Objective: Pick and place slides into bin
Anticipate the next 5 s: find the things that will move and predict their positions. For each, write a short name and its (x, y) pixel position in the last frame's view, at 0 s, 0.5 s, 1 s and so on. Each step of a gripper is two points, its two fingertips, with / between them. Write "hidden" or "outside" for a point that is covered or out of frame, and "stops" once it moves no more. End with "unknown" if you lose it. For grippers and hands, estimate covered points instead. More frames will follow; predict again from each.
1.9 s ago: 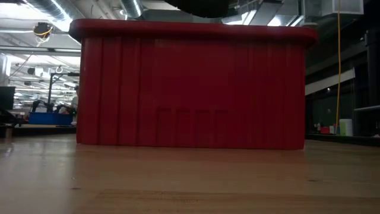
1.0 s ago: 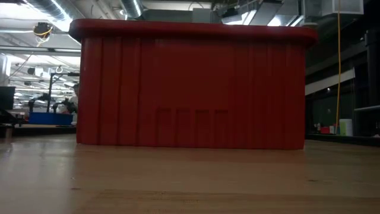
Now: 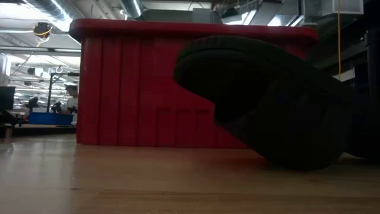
black slide sandal: (285, 103) (285, 105) (285, 105) (285, 105) (285, 105) (285, 105) (285, 105) (285, 105) (282, 106) (259, 106) (220, 98)
right gripper: outside outside outside outside outside outside outside outside (342, 155)/(336, 128) (283, 155)/(280, 128) (224, 136)/(233, 117)

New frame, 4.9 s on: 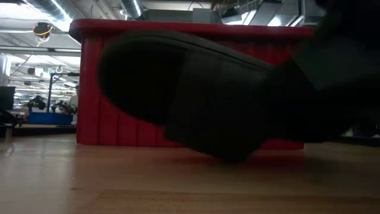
black slide sandal: (223, 96) (205, 103) (195, 107) hidden hidden hidden hidden (214, 5) (201, 12) (187, 20) hidden
right gripper: (229, 140)/(237, 119) (206, 121)/(215, 110) (193, 110)/(202, 104) outside outside outside outside outside outside (183, 10)/(218, 25) (190, 29)/(207, 37)

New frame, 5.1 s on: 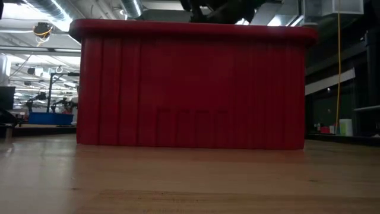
right gripper: (193, 33)/(205, 39) (196, 42)/(208, 48) (198, 56)/(211, 61) (203, 71)/(218, 74) (220, 80)/(235, 83) (220, 82)/(235, 85) (220, 82)/(235, 85) (222, 83)/(237, 86) (213, 73)/(228, 76) (193, 62)/(208, 65) outside

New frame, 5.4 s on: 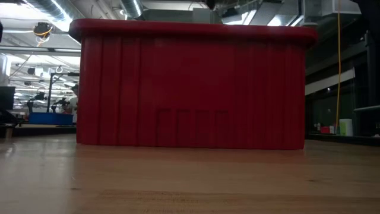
left gripper: outside outside (57, 19)/(58, 3) (59, 32)/(64, 5) (59, 48)/(70, 16) (54, 62)/(67, 38) (52, 63)/(62, 42) (56, 54)/(60, 31) (61, 63)/(66, 38) (63, 73)/(74, 51) (61, 68)/(70, 41)

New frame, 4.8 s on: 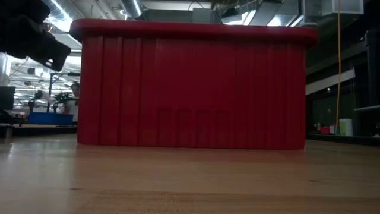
left gripper: (59, 71)/(71, 49) (64, 62)/(67, 25) (64, 60)/(66, 22) (64, 62)/(70, 25) (64, 63)/(74, 28) stops
right gripper: outside outside outside outside (292, 26)/(306, 29) (314, 47)/(317, 29) (318, 64)/(319, 37) (341, 36)/(340, 13) (334, 50)/(330, 28) (333, 60)/(326, 38) (334, 61)/(327, 39)

